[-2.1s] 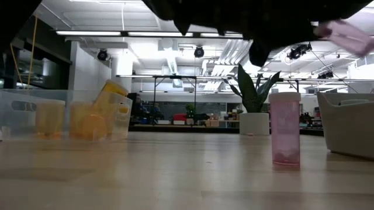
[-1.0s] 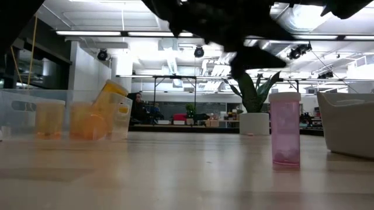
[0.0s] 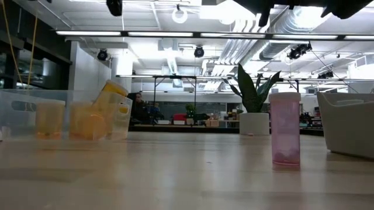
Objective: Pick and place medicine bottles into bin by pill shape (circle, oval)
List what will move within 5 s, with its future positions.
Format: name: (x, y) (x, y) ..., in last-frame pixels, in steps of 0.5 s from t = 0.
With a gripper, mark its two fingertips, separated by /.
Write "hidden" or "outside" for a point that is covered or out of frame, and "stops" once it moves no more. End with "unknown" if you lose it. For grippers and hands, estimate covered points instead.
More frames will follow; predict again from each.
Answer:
pink pill bottle: (285, 129) (285, 129) (285, 129) (285, 129) (285, 129) (285, 129) (284, 128) (260, 81) (224, 30) (196, 6) (254, 14)
robot's left gripper: outside outside outside outside outside outside outside outside outside (164, 15)/(165, 1) (165, 13)/outside
robot's right gripper: outside outside outside/(224, 5) (281, 1)/(262, 31) (305, 78)/(271, 94) (306, 104)/(269, 114) (290, 112)/(268, 116) (290, 88)/(278, 91) (225, 18)/(225, 22) outside outside

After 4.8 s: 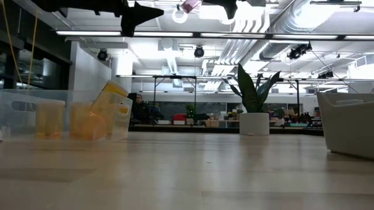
pink pill bottle: (193, 2) (314, 26) hidden hidden hidden hidden hidden hidden hidden hidden hidden
robot's left gripper: (165, 14)/(166, 0) (165, 13)/outside (165, 11)/outside (165, 11)/outside outside outside outside (143, 2)/outside (83, 7)/outside outside (2, 154)/outside
robot's right gripper: outside (357, 10)/(346, 24) outside outside (274, 13)/(268, 36) outside/(216, 16) outside/(214, 8) outside/(214, 6) outside/(215, 11) (215, 3)/(216, 17) (215, 5)/(216, 19)

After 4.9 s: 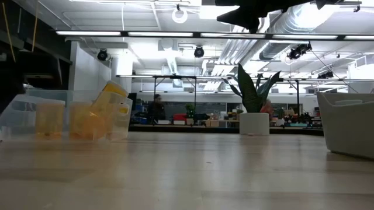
pink pill bottle: hidden (1, 134) (54, 65) (143, 20) (192, 3) (200, 6) (205, 7) (205, 6) (235, 8) hidden hidden
robot's left gripper: outside (14, 145)/outside (84, 70)/(69, 71) outside outside outside (207, 2)/outside (207, 2)/outside outside outside outside
robot's right gripper: (215, 5)/(216, 19) (215, 5)/(217, 20) (215, 4)/(216, 19) (216, 12)/(216, 28) (201, 6)/(203, 23) outside/(202, 13) outside/(202, 12) (201, 1)/(201, 7) (227, 2)/(226, 8) outside outside

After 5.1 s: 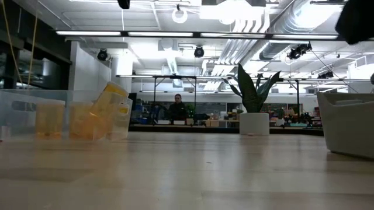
blue bottle with red pills: hidden hidden hidden hidden hidden hidden hidden hidden (222, 11) (329, 24) (372, 57)
robot's left gripper: outside outside outside outside outside outside outside (104, 5)/outside (211, 16)/(212, 10) (316, 30)/(326, 22) (356, 71)/outside
robot's right gripper: outside (271, 10)/(268, 38) (240, 11)/(242, 32) (241, 14)/(242, 33) (241, 19)/(243, 36) (243, 24)/(245, 39) (243, 24)/(245, 40) outside/(246, 20) outside/(255, 3) outside outside

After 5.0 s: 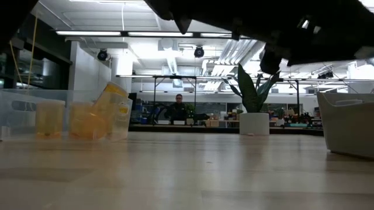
robot's left gripper: (358, 68)/outside (266, 68)/(276, 59) (165, 6)/outside outside (90, 8)/(90, 8) (98, 31)/(98, 31) (100, 38)/(100, 38) stops
robot's right gripper: outside outside outside outside outside (297, 3)/(297, 3) (296, 30)/(296, 30) (294, 36)/(294, 36) (292, 55)/(292, 55) stops

